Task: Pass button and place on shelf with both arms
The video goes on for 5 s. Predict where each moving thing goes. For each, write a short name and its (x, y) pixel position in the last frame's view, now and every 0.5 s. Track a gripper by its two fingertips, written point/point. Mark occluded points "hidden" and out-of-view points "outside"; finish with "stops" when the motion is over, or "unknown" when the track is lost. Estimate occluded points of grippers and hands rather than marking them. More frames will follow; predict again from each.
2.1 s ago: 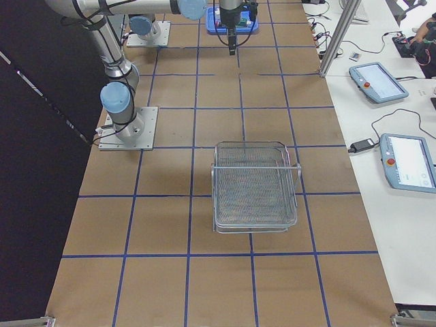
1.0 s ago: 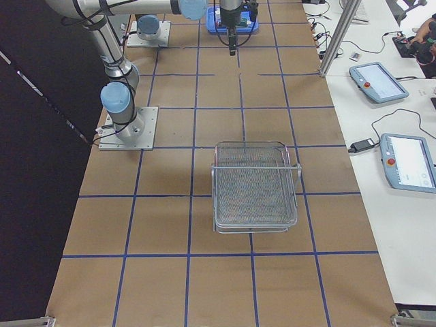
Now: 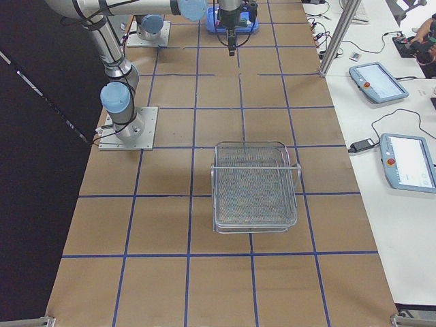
robot's left gripper: (223, 16)/(220, 23) (222, 19)/(218, 25) (221, 22)/(219, 26) (221, 21)/(220, 24) (222, 17)/(221, 19) (225, 4)/(223, 6) (227, 6)/(223, 7) (223, 17)/(217, 17) (219, 22)/(213, 22) (217, 23)/(211, 23) (223, 18)/(216, 19)
robot's right gripper: (231, 41)/(232, 55) (231, 41)/(232, 55) (231, 40)/(232, 55) (231, 41)/(232, 55) (231, 41)/(232, 55) (231, 41)/(232, 55) (232, 41)/(233, 55) (239, 45)/(239, 59) (241, 60)/(240, 77) (231, 63)/(230, 84) (221, 40)/(218, 63)

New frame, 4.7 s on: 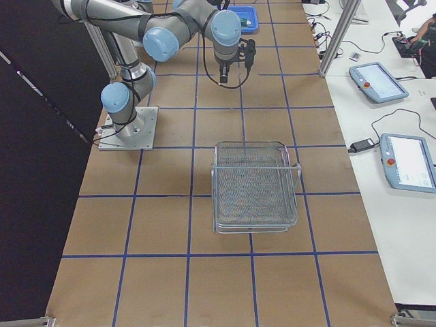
robot's right gripper: (226, 54)/(224, 77) (219, 33)/(217, 56) (219, 26)/(219, 47) (220, 24)/(220, 44) (218, 22)/(218, 42) (223, 17)/(222, 36) (226, 15)/(225, 33) (225, 14)/(224, 32) (226, 14)/(224, 30) (226, 12)/(225, 27) (225, 15)/(224, 22)

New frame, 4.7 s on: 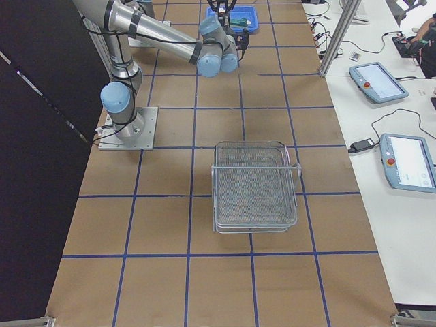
red push button: (222, 12) (222, 12) (222, 12) hidden hidden hidden hidden (247, 130) (249, 147) (253, 151) (255, 151)
robot's left gripper: (226, 18)/(219, 19) (226, 19)/(219, 19) (229, 17)/(216, 18) (231, 5)/(213, 6) outside outside outside outside outside outside outside
robot's right gripper: (225, 13)/(224, 25) (225, 15)/(224, 22) (226, 16)/(226, 23) (223, 17)/(223, 24) (225, 31)/(225, 38) (234, 55)/(234, 62) (247, 89)/(247, 95) (249, 126)/(250, 132) (252, 144)/(253, 150) (255, 140)/(257, 147) (256, 132)/(260, 148)

